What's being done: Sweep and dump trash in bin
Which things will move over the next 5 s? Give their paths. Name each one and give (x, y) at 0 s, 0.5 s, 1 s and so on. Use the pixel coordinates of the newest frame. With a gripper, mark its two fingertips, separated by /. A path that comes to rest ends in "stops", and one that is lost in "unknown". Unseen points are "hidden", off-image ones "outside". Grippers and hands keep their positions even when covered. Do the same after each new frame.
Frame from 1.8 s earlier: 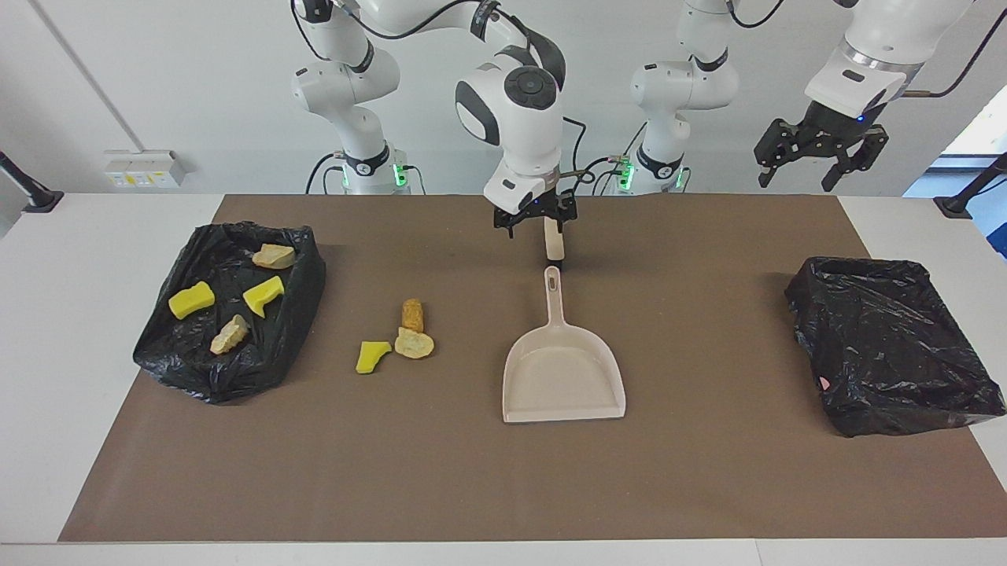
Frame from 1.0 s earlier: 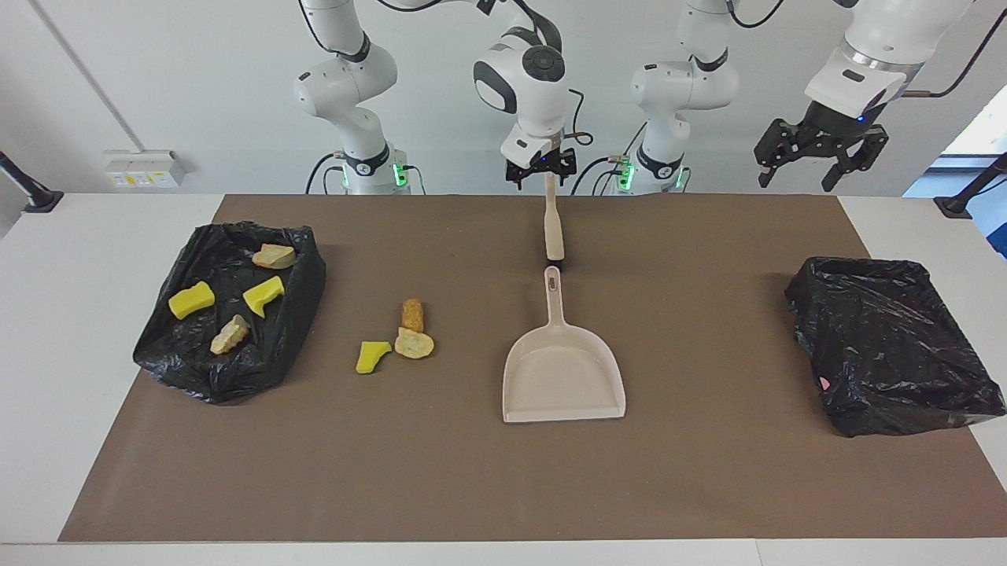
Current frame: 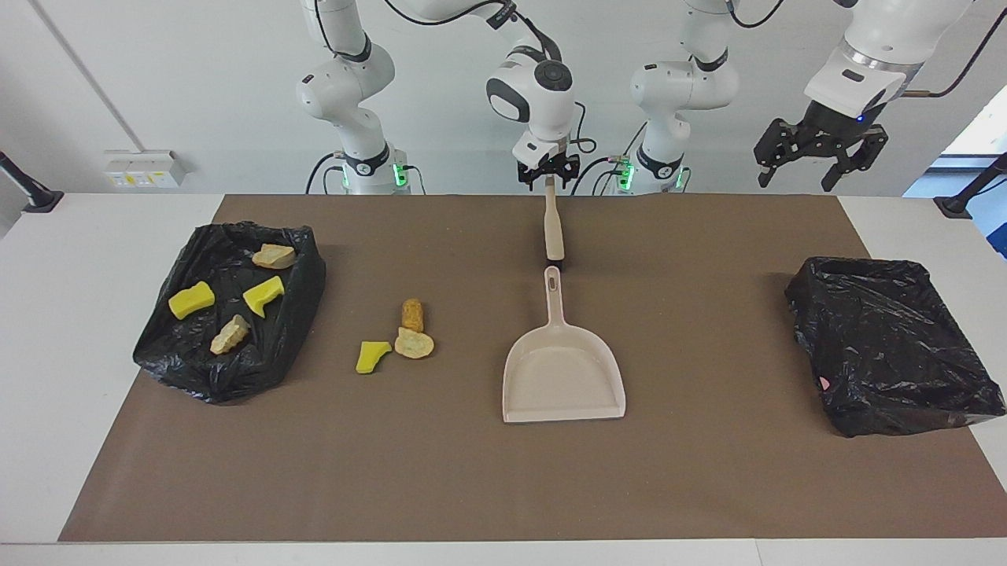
beige hand brush: (552, 226) (550, 226) (538, 223) (494, 215) (431, 242) (363, 274) (313, 298) (316, 322) (339, 333) (346, 356) (378, 361)
beige dustpan: (562, 366) (562, 366) (562, 366) (562, 366) (562, 366) (562, 366) (561, 367) (555, 371) (558, 353) (554, 338) (544, 316)
robot's left gripper: (766, 183)/(825, 186) (741, 180)/(800, 186) (662, 222)/(718, 230) (588, 267)/(637, 275) (546, 302)/(590, 308) (535, 311)/(578, 316) (538, 315)/(572, 319) (554, 323)/(569, 325) (576, 304)/(590, 309) (588, 296)/(599, 306) (585, 284)/(593, 294)
robot's right gripper: (532, 189)/(563, 187) (542, 191)/(552, 190) (536, 183)/(546, 184) (492, 164)/(503, 164) (433, 186)/(445, 185) (353, 221)/(366, 220) (303, 248)/(316, 246) (307, 270)/(320, 269) (332, 277)/(345, 276) (336, 302)/(349, 301) (363, 309)/(375, 307)

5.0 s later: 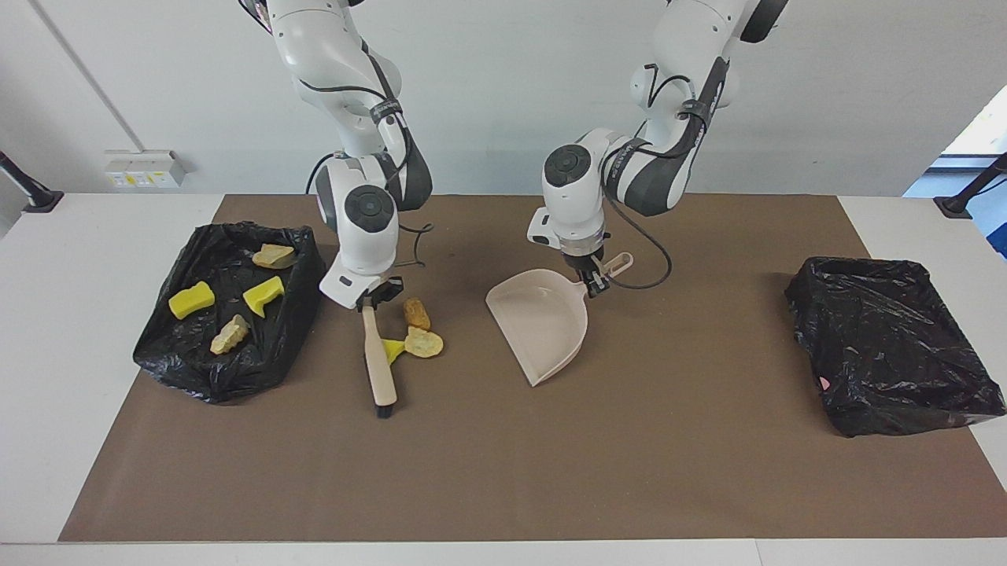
beige hand brush: (376, 362) (435, 347) (482, 328) (481, 304) (383, 306) (387, 305) (432, 300) (480, 286) (502, 274) (474, 266) (442, 264)
beige dustpan: (544, 316) (537, 298) (539, 295) (540, 294) (540, 294) (541, 294) (541, 294) (541, 294) (543, 295) (544, 296) (564, 297)
yellow sponge scrap: (390, 351) (448, 334) (497, 318) (499, 311) (400, 334) (401, 327) (443, 317) (498, 307) (518, 303) (517, 302) (534, 301)
brown nugget: (417, 314) (428, 310) (429, 310) (430, 310) (430, 310) (430, 310) (465, 298) (515, 286) (546, 279) (552, 278) (572, 279)
pale bread piece: (423, 343) (479, 328) (520, 324) (527, 321) (529, 322) (532, 324) (533, 324) (533, 324) (535, 324) (536, 324) (552, 325)
robot's left gripper: (586, 284)/(593, 295) (578, 271)/(584, 282) (581, 270)/(587, 280) (583, 270)/(588, 281) (583, 271)/(588, 281) (584, 271)/(590, 282) (585, 271)/(591, 282) (585, 271)/(591, 282) (587, 272)/(593, 283) (589, 274)/(595, 284) (609, 278)/(614, 290)
robot's right gripper: (361, 309)/(373, 307) (416, 296)/(428, 294) (469, 276)/(480, 273) (469, 255)/(480, 252) (369, 253)/(382, 251) (368, 255)/(380, 254) (416, 253)/(428, 251) (470, 240)/(480, 237) (491, 229)/(502, 226) (466, 214)/(478, 211) (431, 210)/(443, 208)

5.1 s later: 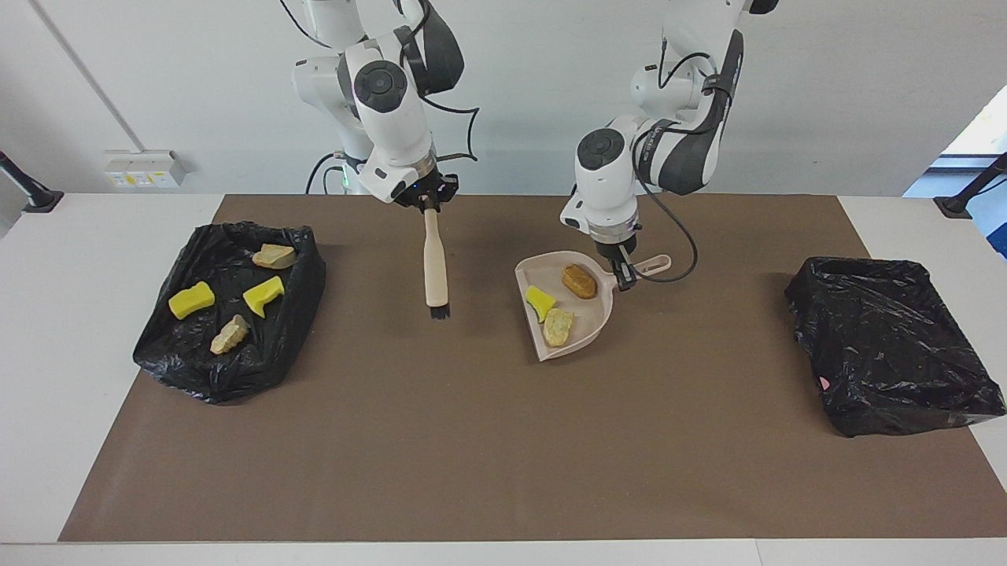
beige hand brush: (434, 264) (446, 258) (473, 248) (491, 246) (501, 244) stops
beige dustpan: (571, 297) (633, 283) (725, 260) (820, 250) (886, 259) (929, 282) (954, 293) (960, 302) (970, 292) (975, 274) (917, 288)
yellow sponge scrap: (540, 300) (598, 283) (691, 260) (786, 247) (853, 256) (899, 279) (921, 291) (893, 316) (882, 326) (888, 318) hidden
brown nugget: (579, 280) (638, 265) (729, 241) (820, 230) (888, 237) (937, 258) (960, 268) (896, 292) (848, 305) (849, 305) hidden
pale bread piece: (557, 325) (616, 310) (714, 288) (814, 277) (882, 286) (928, 309) (947, 321) (936, 334) (917, 344) stops
robot's left gripper: (619, 278)/(624, 289) (684, 261)/(690, 274) (781, 241)/(790, 253) (881, 228)/(894, 240) (970, 224)/(985, 237) outside outside outside outside outside (1002, 251)/outside
robot's right gripper: (425, 211)/(437, 209) (438, 208)/(449, 207) (467, 196)/(478, 196) (489, 200)/(499, 200) (498, 200)/(508, 200) (498, 202)/(509, 202) (500, 201)/(510, 201) (490, 204)/(523, 204) (478, 232)/(517, 232) (449, 259)/(491, 258) (409, 271)/(455, 270)

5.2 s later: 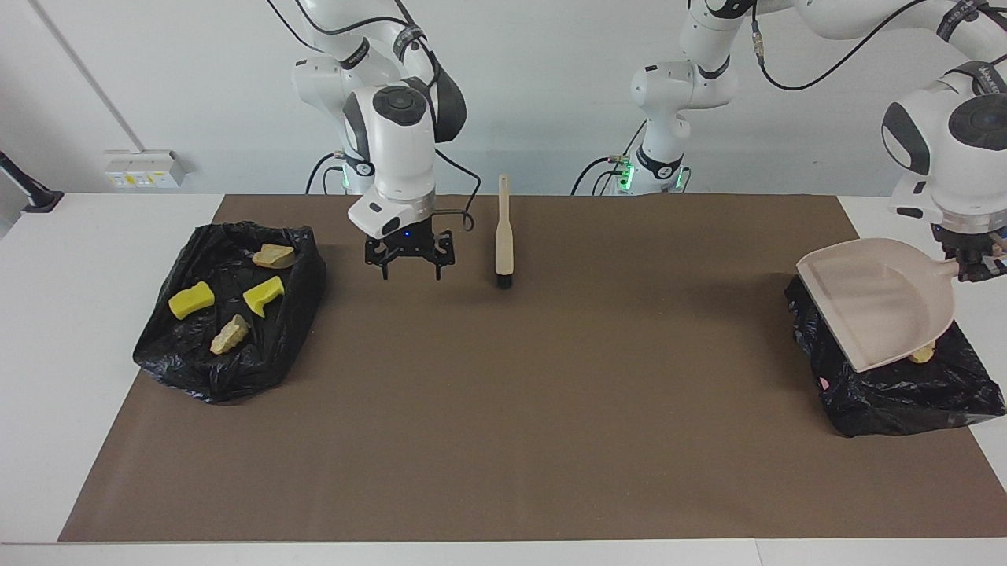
beige dustpan: (886, 297) (782, 332) (688, 353) (632, 364) (577, 373) (540, 376) (513, 376) stops
robot's left gripper: (950, 264)/(962, 278) (827, 290)/(842, 302) (707, 302)/(723, 309) (635, 310)/(651, 314) (573, 321)/(589, 321) (514, 330)/(529, 329) (504, 326)/(519, 326) (489, 323)/(532, 323) (515, 306)/(562, 304) (584, 289)/(634, 286) (665, 245)/(720, 244)
robot's right gripper: (386, 277)/(434, 278) (345, 271)/(398, 275) (329, 244)/(385, 250) (276, 224)/(336, 230) (210, 192)/(268, 197) (224, 187)/(281, 189) stops

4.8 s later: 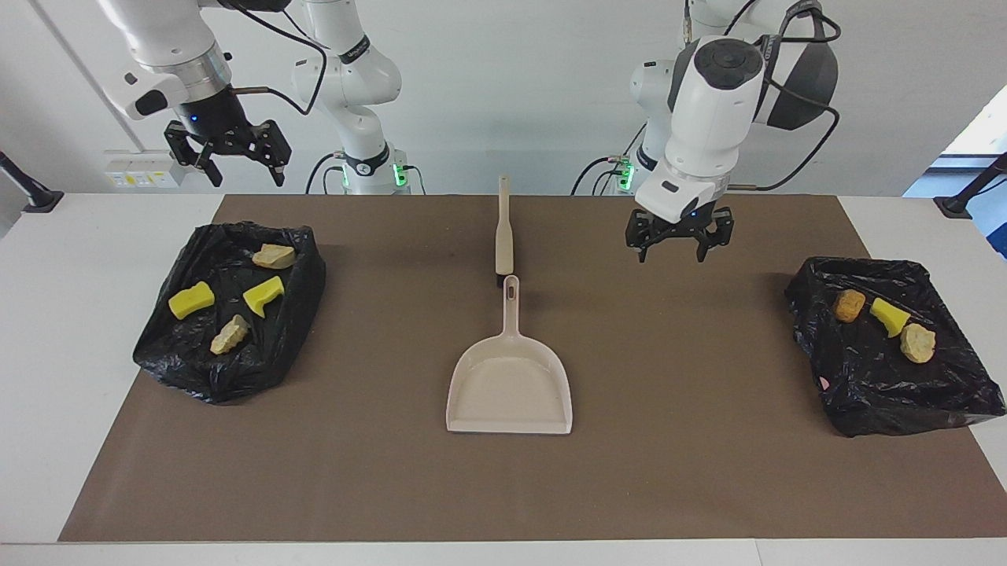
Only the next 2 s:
robot's left gripper: (644, 259)/(698, 258) (697, 229)/(752, 230) (745, 206)/(803, 206) (763, 193)/(821, 193) (765, 193)/(823, 194)

